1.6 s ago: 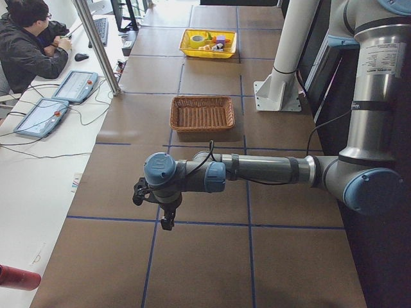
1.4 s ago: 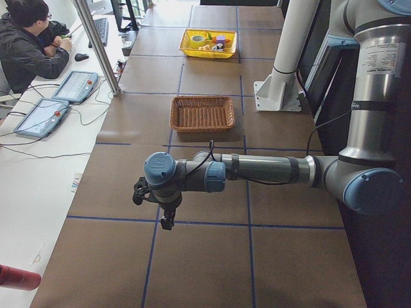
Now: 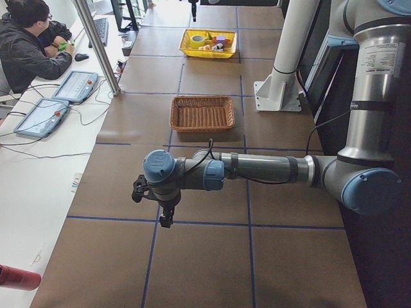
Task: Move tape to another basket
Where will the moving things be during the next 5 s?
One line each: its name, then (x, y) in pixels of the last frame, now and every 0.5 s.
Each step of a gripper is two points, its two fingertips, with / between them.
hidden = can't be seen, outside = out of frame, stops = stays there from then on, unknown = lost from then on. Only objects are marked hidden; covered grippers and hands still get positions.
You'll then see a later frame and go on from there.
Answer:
yellow tape roll: (197, 41) (197, 41) (197, 41) (197, 41) (197, 41) (197, 40) (194, 34) (191, 26) (194, 28) (199, 31) (208, 32)
robot's left gripper: (171, 222)/(178, 199) (171, 222)/(178, 199) (170, 221)/(177, 198) (170, 221)/(177, 198) (170, 221)/(177, 198) (170, 221)/(177, 198) (168, 215)/(175, 192) (167, 185)/(177, 165) (180, 134)/(186, 116) (195, 99)/(195, 80) (206, 79)/(204, 60)
robot's right gripper: (196, 22)/(196, 17) (195, 31)/(196, 26) (197, 38)/(198, 32) (199, 40)/(199, 34) (200, 41)/(200, 36) (199, 40)/(200, 39) (194, 32)/(195, 31) (191, 27)/(191, 27) (193, 29)/(193, 29) (197, 36)/(198, 37) (210, 42)/(210, 44)

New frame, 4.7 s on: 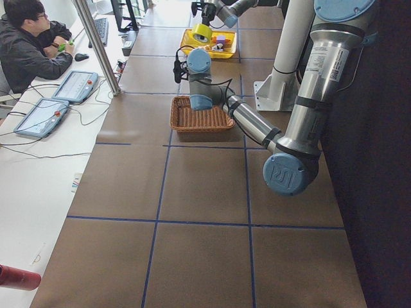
yellow tape roll: (202, 33) (213, 32) (224, 31) (230, 32) (234, 35) (236, 37) (237, 38) (235, 36) hidden hidden hidden
robot's left gripper: (200, 90)/(200, 71) (211, 71)/(209, 52) (223, 50)/(218, 33) (227, 40)/(221, 24) (228, 40)/(222, 23) (230, 39)/(223, 22) (231, 36)/(225, 21) (231, 30)/(228, 24) (230, 26)/(230, 26) (226, 32)/(226, 32) (219, 46)/(219, 46)
robot's right gripper: (202, 40)/(203, 42) (215, 41)/(215, 44) (224, 40)/(224, 43) (234, 44)/(233, 47) (236, 45)/(235, 48) (235, 48)/(235, 50) (236, 49)/(236, 52) (237, 47)/(236, 54) (238, 42)/(236, 55) (235, 41)/(232, 54) (212, 35)/(209, 43)

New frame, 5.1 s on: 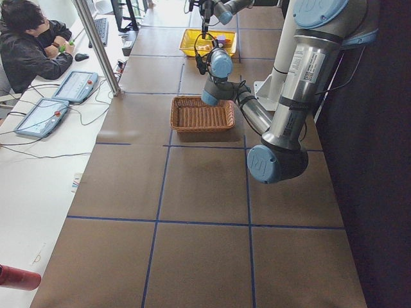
yellow tape roll: hidden hidden hidden (201, 103) (201, 109) (200, 114) stops
robot's left gripper: (217, 52)/(217, 52) (211, 71)/(211, 71) (204, 86)/(204, 86) (202, 103)/(202, 103) (201, 109)/(202, 104) (192, 111)/(196, 99) (177, 133)/(184, 119) (171, 172)/(179, 154) (174, 202)/(181, 182) (175, 217)/(180, 195) (180, 228)/(185, 204)
robot's right gripper: (206, 33)/(204, 40) (194, 34)/(193, 35) (189, 33)/(188, 29) (192, 27)/(191, 21) (193, 18)/(192, 12) (196, 11)/(194, 5) (205, 4)/outside (207, 6)/(206, 2) (205, 6)/(204, 2) stops

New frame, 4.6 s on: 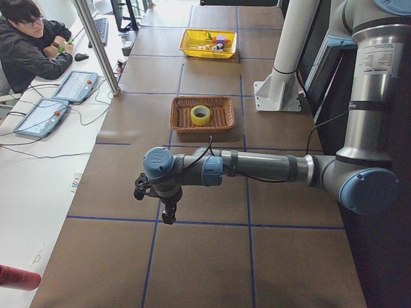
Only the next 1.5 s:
robot's left gripper: (175, 219)/(180, 196) (181, 228)/(186, 205) stops

